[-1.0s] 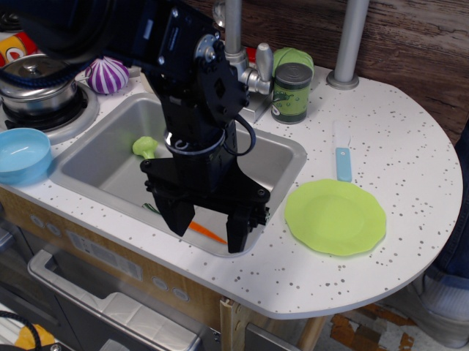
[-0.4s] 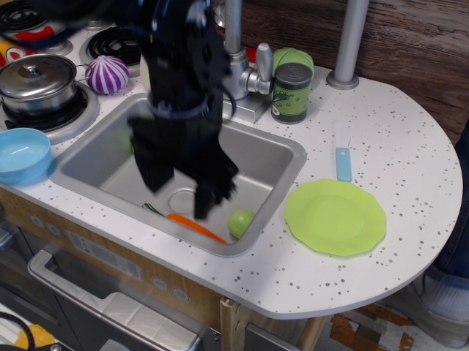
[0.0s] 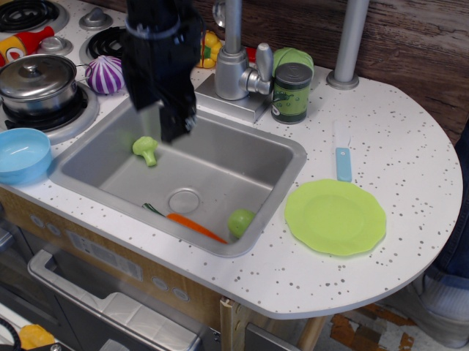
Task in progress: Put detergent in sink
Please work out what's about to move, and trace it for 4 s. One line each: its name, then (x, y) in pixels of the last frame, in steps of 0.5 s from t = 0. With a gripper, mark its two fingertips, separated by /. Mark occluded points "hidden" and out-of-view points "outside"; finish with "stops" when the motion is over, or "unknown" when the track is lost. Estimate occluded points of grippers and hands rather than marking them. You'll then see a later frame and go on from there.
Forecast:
cream detergent jug: hidden (161, 66) (161, 66) (161, 66) (161, 66) (163, 67) (166, 69) (171, 113) (177, 158)
black robot gripper: (140, 110)/(169, 143) (139, 66)/(151, 86) (155, 31)/(147, 59) (160, 21)/(150, 52) (165, 23)/(154, 53) (168, 46)/(158, 68) (166, 56)/(161, 67) (170, 102)/(167, 112) (174, 148)/(173, 158)

